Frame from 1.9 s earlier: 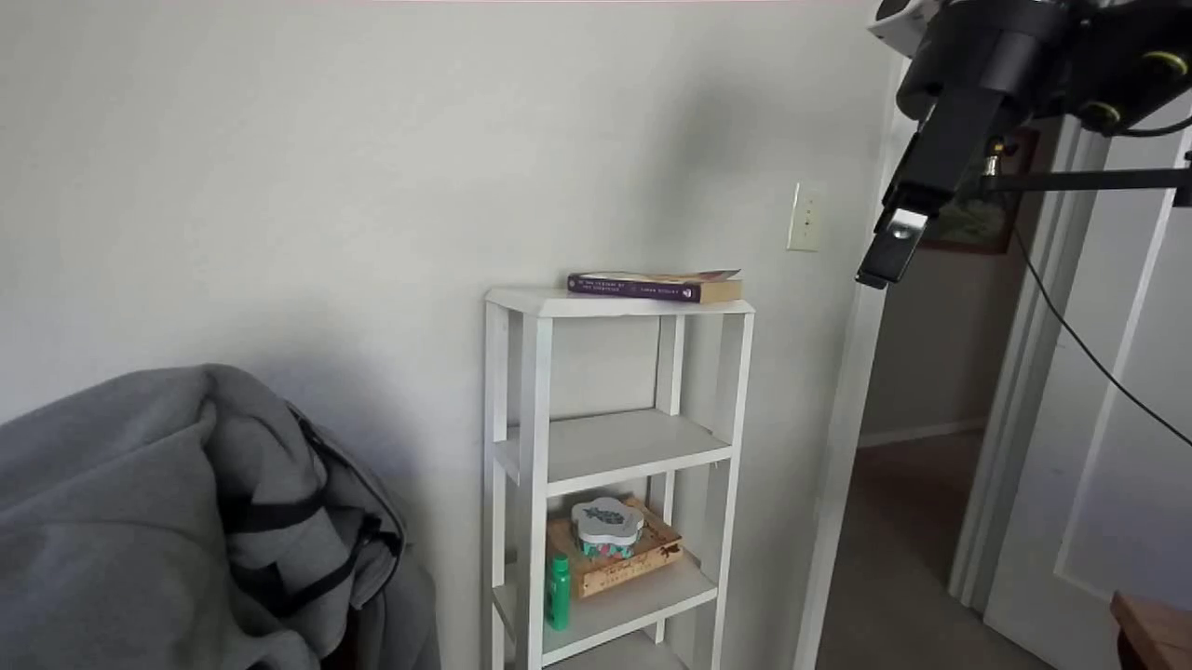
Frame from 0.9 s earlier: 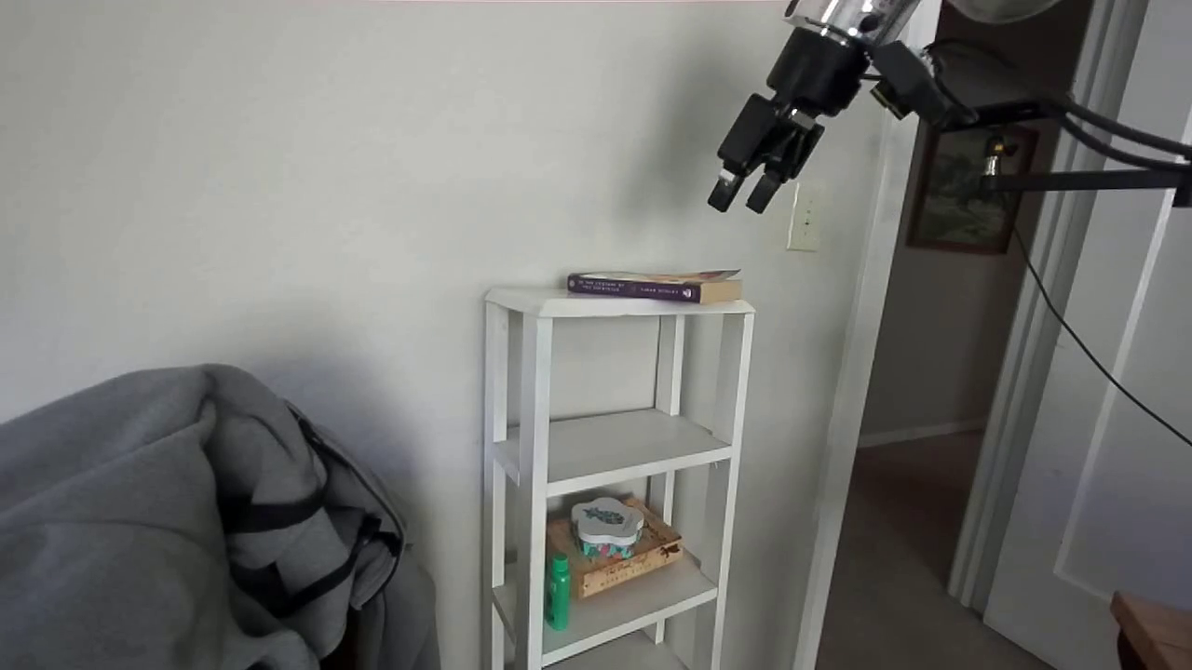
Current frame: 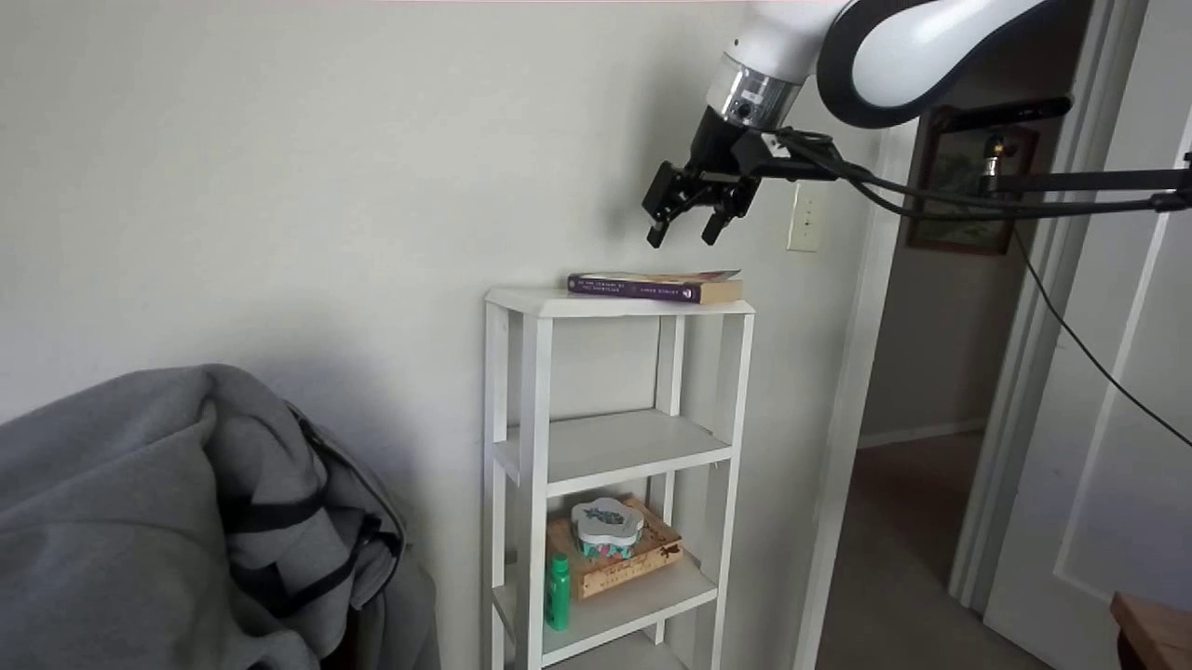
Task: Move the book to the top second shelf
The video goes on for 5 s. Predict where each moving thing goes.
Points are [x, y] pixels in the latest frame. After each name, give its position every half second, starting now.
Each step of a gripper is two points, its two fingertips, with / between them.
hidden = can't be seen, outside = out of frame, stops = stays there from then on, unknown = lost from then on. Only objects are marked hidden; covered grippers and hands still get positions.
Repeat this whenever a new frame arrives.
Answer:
gripper: [706, 240]/[655, 242] [689, 258]/[634, 258] [689, 269]/[632, 272] [688, 270]/[631, 272] [689, 274]/[633, 274] [693, 272]/[641, 275] [691, 268]/[639, 270] [697, 243]/[642, 238] [760, 191]/[699, 187] [806, 171]/[749, 190] [803, 181]/[756, 221]

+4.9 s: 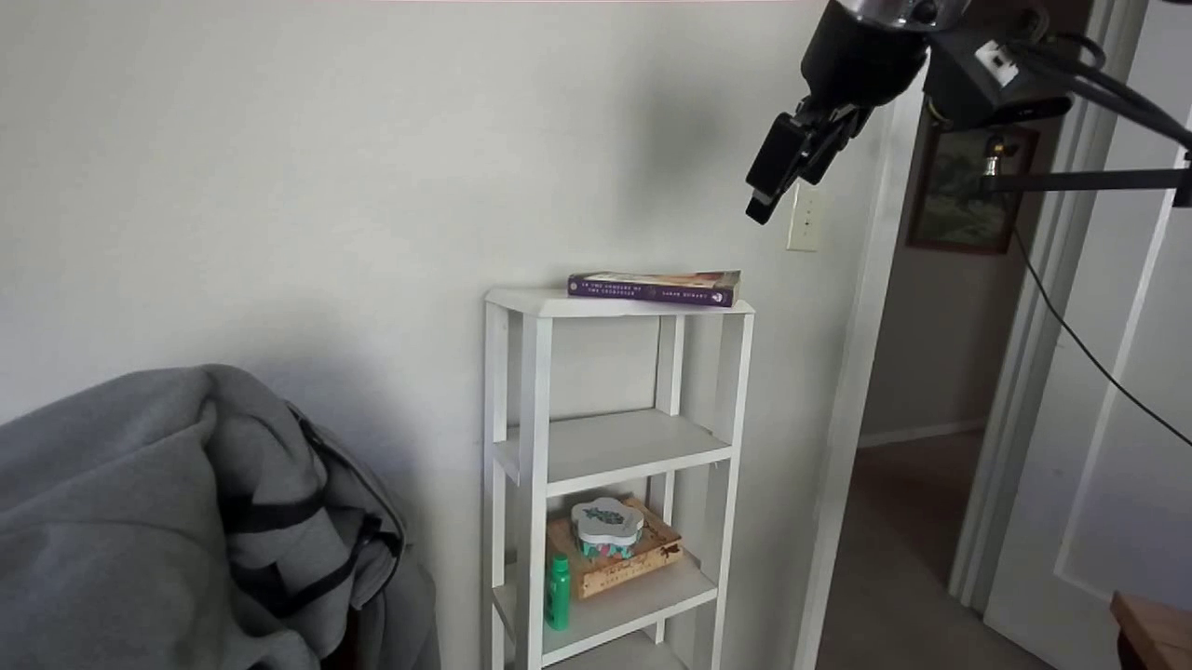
gripper: [804, 177]/[755, 212] [795, 194]/[751, 242] [798, 201]/[754, 251] [817, 182]/[777, 251] [789, 198]/[754, 272] [758, 227]/[727, 299] [737, 246]/[707, 316] [729, 251]/[698, 320] [732, 249]/[702, 318] [724, 262]/[707, 301] [716, 276]/[708, 295]

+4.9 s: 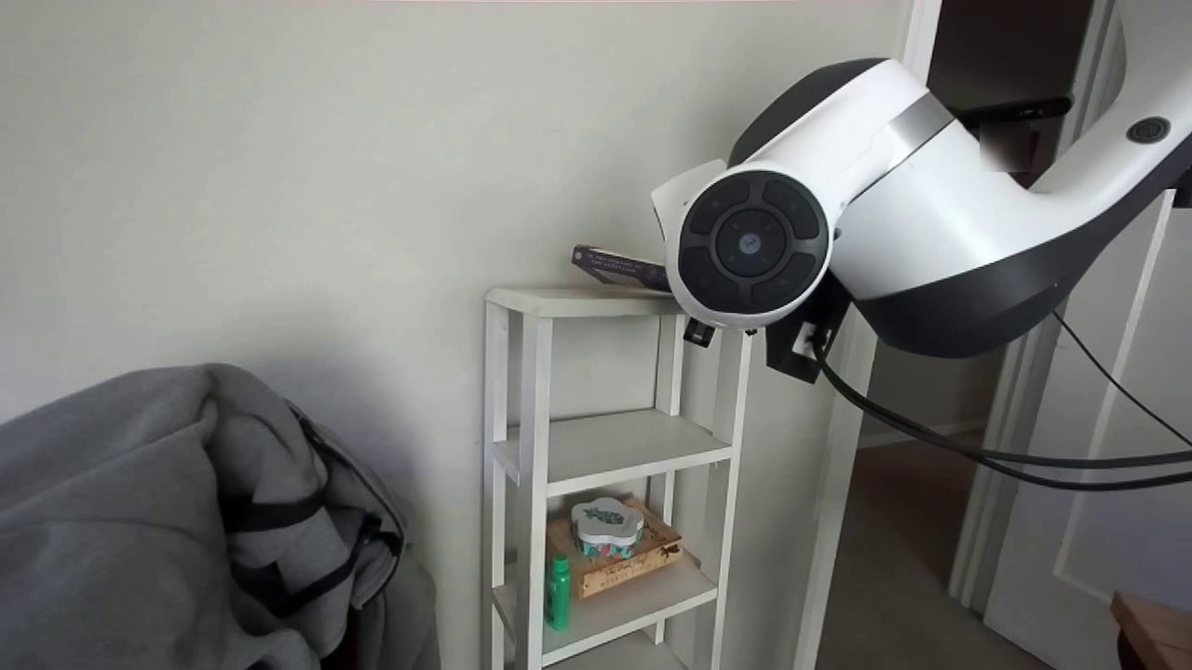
purple paperback book: [650, 275] [650, 267] [641, 260] [658, 286] [683, 344] [697, 381] [717, 381] [722, 366] [719, 347] [702, 362] [686, 379]
gripper: [716, 275]/[708, 295] [720, 258]/[711, 278] [722, 228]/[713, 254] [746, 263]/[741, 292] [776, 318]/[773, 347] [783, 355]/[783, 382] [796, 358]/[796, 382] [799, 341]/[798, 363] [796, 326]/[794, 347] [772, 356]/[770, 376] [751, 376]/[749, 395]

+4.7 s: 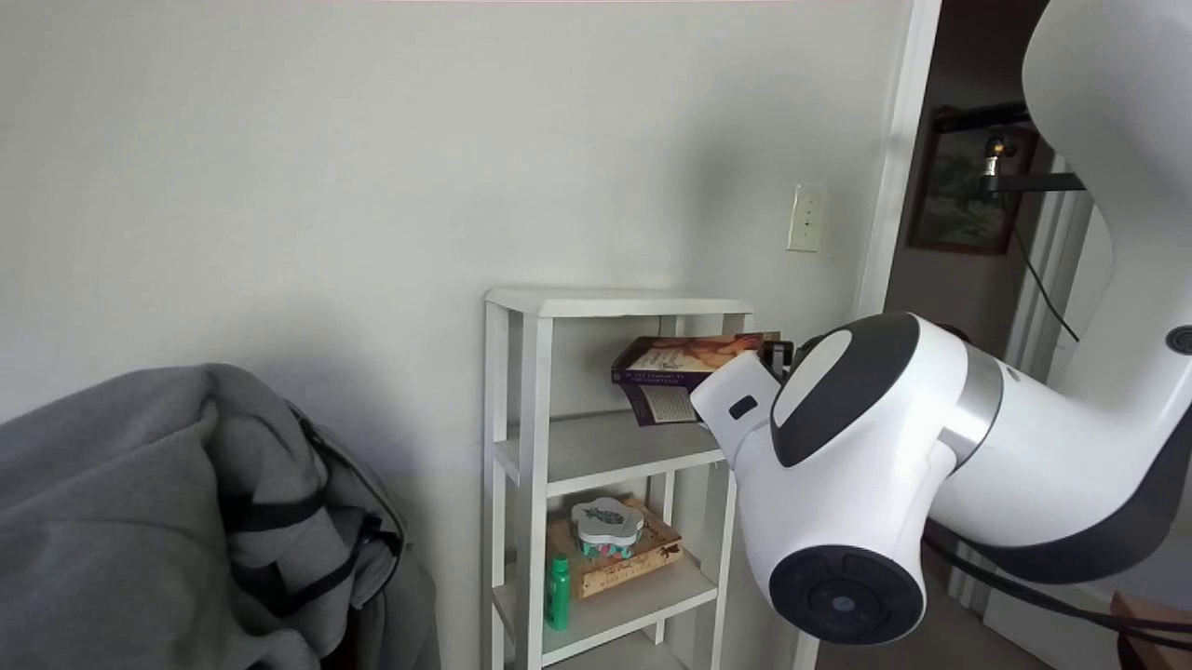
purple paperback book: [693, 372] [680, 385] [668, 398] [661, 404] [659, 406] [649, 412] [633, 419] [614, 428] [613, 432] stops
gripper: [759, 366]/[757, 386] [747, 379]/[745, 399] [735, 390]/[734, 410] [732, 396]/[730, 416] [732, 398]/[730, 418] [722, 411]/[720, 431] [696, 414]/[694, 433] [672, 424]/[671, 443] [668, 418]/[666, 455] [663, 414]/[660, 484] [684, 442]/[677, 513]

